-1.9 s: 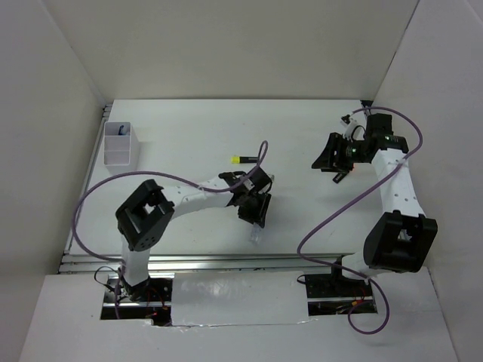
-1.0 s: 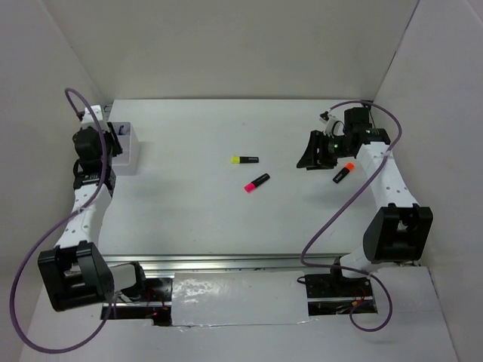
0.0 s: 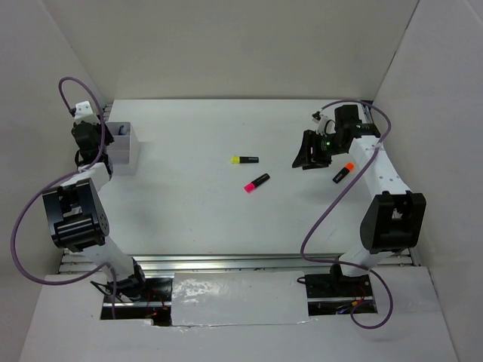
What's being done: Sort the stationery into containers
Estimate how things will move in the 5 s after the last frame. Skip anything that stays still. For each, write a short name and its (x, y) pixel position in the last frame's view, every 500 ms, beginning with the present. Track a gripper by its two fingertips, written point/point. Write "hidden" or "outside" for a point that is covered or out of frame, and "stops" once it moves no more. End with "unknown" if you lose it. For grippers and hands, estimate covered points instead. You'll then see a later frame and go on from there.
orange-capped highlighter: (343, 173) (343, 173) (343, 173) (343, 173) (342, 173) (312, 174) (256, 176) (232, 182) (230, 184) (210, 177) (154, 164)
robot's left gripper: (94, 129)/(104, 126) (94, 130)/(112, 125) (101, 115)/(123, 113) (117, 122)/(140, 123) (118, 129)/(141, 128) (116, 135)/(137, 133) (183, 157)/(192, 157) (209, 169)/(216, 169) (217, 174)/(221, 174) (202, 170)/(204, 169) (105, 149)/(107, 148)
robot's right gripper: (293, 166)/(302, 167) (293, 166)/(304, 168) (329, 159)/(340, 161) (340, 166)/(351, 171) (339, 169)/(349, 174) (331, 172)/(335, 174) (247, 166)/(252, 164) (228, 183)/(232, 178) (225, 186)/(229, 181) (221, 185)/(236, 169) (242, 162)/(259, 153)

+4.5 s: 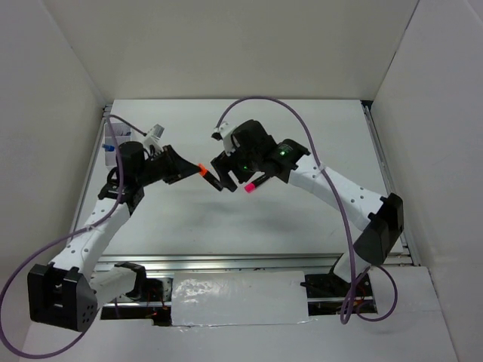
orange-capped highlighter: (210, 177) (153, 164) (104, 152) (104, 151) (104, 153) (105, 154) (107, 157) (109, 159) (110, 161) (110, 161) hidden
robot's left gripper: (198, 169)/(199, 168) (100, 148)/(102, 147) (93, 147)/(95, 146) (93, 144)/(95, 143) (92, 145)/(94, 144) (96, 150)/(97, 149) (101, 157)/(105, 155) (98, 157)/(107, 154) (76, 115)/(96, 120) (136, 145)/(147, 159) (144, 151)/(155, 165)
robot's right gripper: (222, 183)/(238, 168) (242, 163)/(259, 153) (247, 171)/(263, 163) (249, 172)/(263, 164) (248, 173)/(262, 165) (247, 174)/(261, 167) (247, 175)/(261, 168) (247, 175)/(261, 168) (254, 179)/(266, 169) (268, 184)/(269, 168) (262, 182)/(259, 167)

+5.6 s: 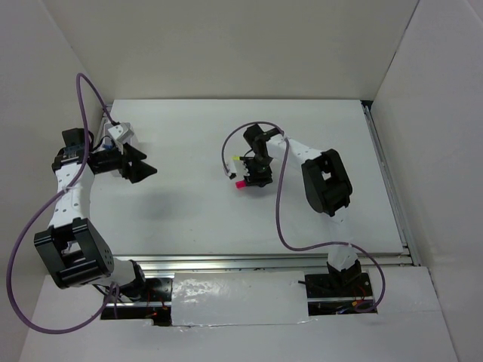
pink-capped highlighter: (250, 182) (248, 185) (239, 185) (212, 178) (206, 183) (205, 184) (189, 177) (129, 156) (119, 155) (114, 148) (115, 152)
robot's left gripper: (147, 156)/(157, 169) (147, 158)/(157, 170) (151, 168)/(162, 172) (171, 171)/(180, 168) (188, 173)/(196, 170) (194, 172)/(195, 171) (176, 164)/(178, 164) (120, 144)/(124, 144) (110, 142)/(114, 142) stops
robot's right gripper: (261, 187)/(257, 177) (254, 189)/(251, 183) (246, 188)/(247, 182) (211, 188)/(213, 182) (208, 189)/(210, 183) (208, 190)/(210, 184) (201, 191)/(209, 175) (208, 185)/(217, 170) (216, 179)/(226, 167) stops

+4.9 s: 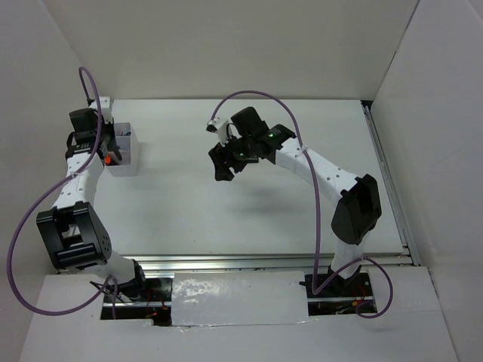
yellow-capped highlighter: (245, 160) (245, 160) (245, 160) (245, 160) (245, 160) (245, 160) (245, 160) (245, 160) (245, 160) (243, 162) (238, 167)
robot's left gripper: (109, 139)/(113, 139) (109, 143)/(113, 143) (110, 147)/(114, 147) (110, 149)/(115, 149) (110, 151)/(116, 151) (109, 151)/(117, 151) (98, 127)/(115, 126) (121, 131)/(134, 132) (129, 139)/(142, 140) (130, 139)/(142, 140) (139, 148)/(149, 148)
robot's right gripper: (216, 178)/(226, 166) (216, 178)/(225, 167) (216, 178)/(225, 167) (216, 179)/(225, 167) (216, 179)/(225, 167) (215, 180)/(225, 168) (218, 176)/(228, 164) (242, 166)/(249, 152) (246, 164)/(252, 151) (247, 169)/(250, 162) (245, 175)/(246, 170)

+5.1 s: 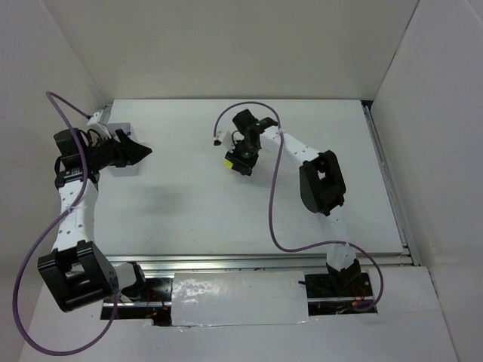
yellow-capped highlighter: (238, 168) (194, 167) (192, 171) (192, 171) (184, 168) (143, 154) (122, 151) (118, 144) (121, 146) (123, 152) (123, 157)
robot's left gripper: (141, 150)/(151, 149) (160, 158)/(167, 154) (174, 162)/(181, 159) (178, 163)/(182, 161) (177, 162)/(179, 162) (131, 144)/(136, 143) (115, 144)/(120, 144) (114, 139)/(118, 139) (117, 140)/(121, 140) (120, 145)/(124, 145) (120, 151)/(124, 150)
robot's right gripper: (242, 173)/(244, 169) (200, 174)/(202, 168) (197, 179)/(199, 173) (196, 177)/(198, 172) (193, 183)/(199, 167) (211, 176)/(221, 160) (217, 164)/(228, 150) stops

